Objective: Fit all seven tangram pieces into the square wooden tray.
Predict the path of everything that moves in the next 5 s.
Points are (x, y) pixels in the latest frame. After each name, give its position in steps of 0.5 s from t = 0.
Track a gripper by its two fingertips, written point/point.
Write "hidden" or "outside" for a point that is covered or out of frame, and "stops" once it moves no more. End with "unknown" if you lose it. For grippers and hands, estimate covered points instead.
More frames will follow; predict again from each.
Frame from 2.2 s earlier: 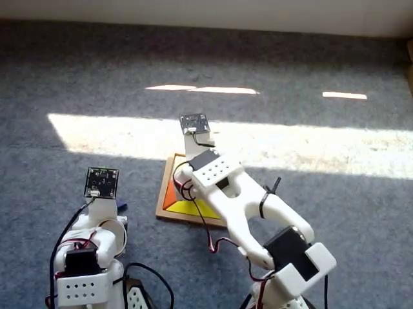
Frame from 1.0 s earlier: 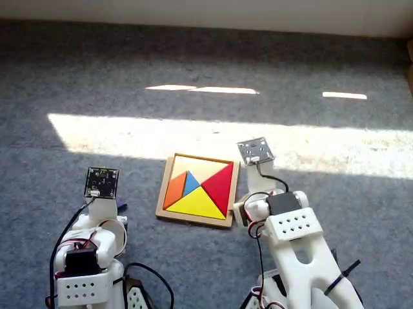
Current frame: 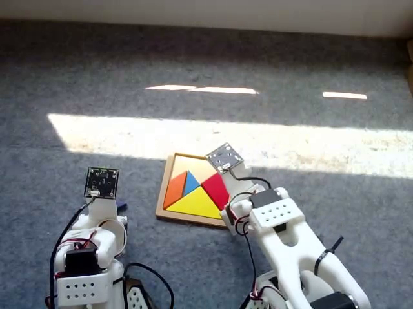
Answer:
large yellow triangle: (197, 205) (196, 204) (195, 203) (193, 202) (190, 202) stops
right gripper: (244, 203)/(229, 213) (244, 199)/(227, 210) (245, 195)/(226, 207) (246, 194)/(225, 203) (248, 195)/(223, 200) (249, 196)/(225, 198) (249, 191)/(224, 192) (243, 188)/(219, 190) (238, 193)/(216, 194) (243, 193)/(221, 194) (244, 196)/(223, 196)

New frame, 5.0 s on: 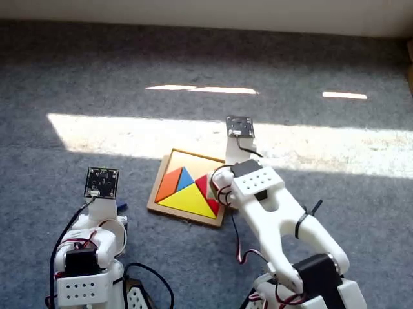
right gripper: (244, 196)/(223, 196) (241, 199)/(224, 200) (239, 201)/(225, 203) (237, 201)/(225, 203) (239, 201)/(226, 203) (245, 191)/(232, 193) (251, 180)/(239, 182) (238, 160)/(226, 163) (206, 162)/(195, 165) (205, 161)/(194, 165) (217, 154)/(205, 157)

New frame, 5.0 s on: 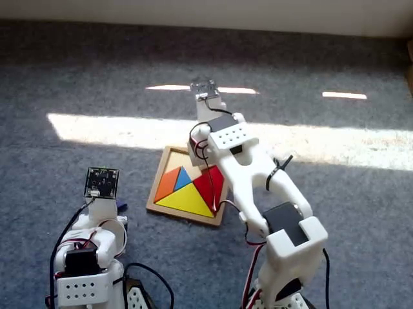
square wooden tray: (192, 185) (192, 185) (192, 185) (193, 184) (194, 183) (195, 187) (199, 195) stops
large yellow triangle: (187, 200) (187, 200) (188, 200) (188, 200) (189, 199) (189, 202) (190, 211) stops
large red triangle: (211, 186) (211, 186) (211, 186) (212, 185) (213, 184) (215, 189) (219, 202) stops
orange parallelogram: (167, 184) (167, 184) (168, 184) (168, 183) (169, 182) (171, 185) (174, 191) stops
small blue triangle: (183, 179) (183, 179) (183, 179) (184, 178) (184, 177) (186, 180) (190, 188) stops
left gripper: (103, 214)/(110, 214) (103, 214)/(110, 214) (103, 214)/(110, 214) (103, 214)/(110, 214) (103, 214)/(110, 214) (103, 214)/(110, 214) (103, 214)/(110, 214) (103, 214)/(110, 214) (103, 214)/(110, 214) (103, 214)/(110, 214) (90, 207)/(98, 207)
right gripper: (217, 154)/(205, 157) (214, 157)/(202, 160) (218, 163)/(206, 165) (221, 163)/(209, 165) (220, 165)/(208, 168) (218, 174)/(207, 178) (220, 180)/(209, 184) (223, 173)/(211, 177) (233, 170)/(217, 173) (270, 194)/(253, 191) (273, 211)/(258, 210)

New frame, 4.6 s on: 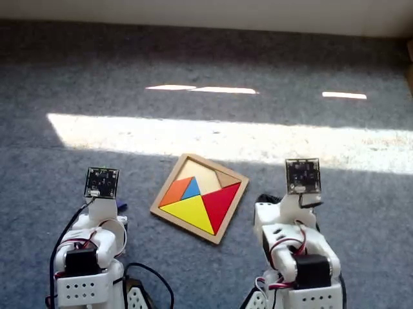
green square: hidden (99, 180) (99, 180) (99, 180) (99, 180) (99, 179) (100, 177) (115, 169) (132, 159) hidden hidden
left gripper: (103, 214)/(110, 214) (87, 205)/(95, 205) (81, 197)/(110, 195) (75, 189)/(125, 186) (78, 190)/(121, 178) (82, 187)/(117, 177) (86, 179)/(114, 174) (101, 169)/(129, 168) (139, 155)/(165, 163) (175, 153)/(197, 170) (188, 163)/(209, 180)
right gripper: (279, 200)/(262, 196) (271, 214)/(257, 213) (273, 214)/(259, 214) (276, 215)/(261, 214) (276, 215)/(261, 214) (276, 215)/(261, 214) (276, 215)/(261, 214) (277, 215)/(263, 214) (279, 215)/(266, 213) (281, 214)/(267, 212) (284, 213)/(270, 210)

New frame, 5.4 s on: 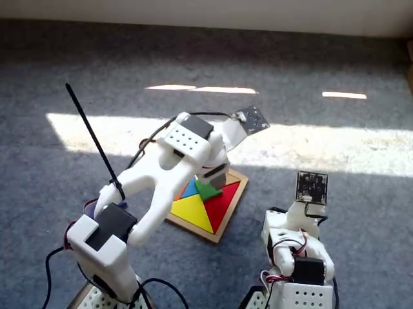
dark purple triangle: (105, 207) (105, 207) (105, 207) (105, 207) (105, 207) (105, 206) (108, 206) (110, 206) (112, 200) (113, 190) (115, 180)
left gripper: (199, 171)/(219, 188) (196, 171)/(210, 189) (196, 167)/(209, 186) (154, 172)/(176, 194) (111, 176)/(142, 202) (88, 181)/(121, 208) (93, 187)/(120, 211) (98, 192)/(119, 214) (102, 188)/(121, 208) (104, 178)/(127, 197) (107, 168)/(132, 186)

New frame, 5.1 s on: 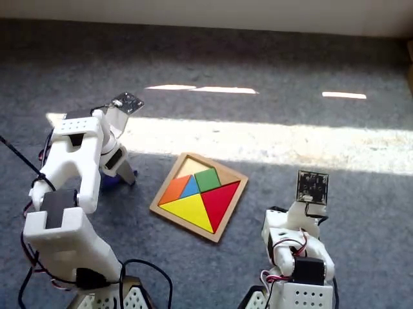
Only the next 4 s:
dark purple triangle: (115, 178) (116, 179) (117, 180) (118, 181) (117, 183) (117, 183) (115, 183) (118, 175) (155, 168)
left gripper: (107, 166)/(133, 184) (112, 165)/(136, 183) (117, 164)/(138, 181) (118, 164)/(138, 182) (104, 169)/(128, 190) (107, 172)/(129, 191) (108, 173)/(125, 189) (113, 168)/(127, 182) (150, 161)/(163, 176)

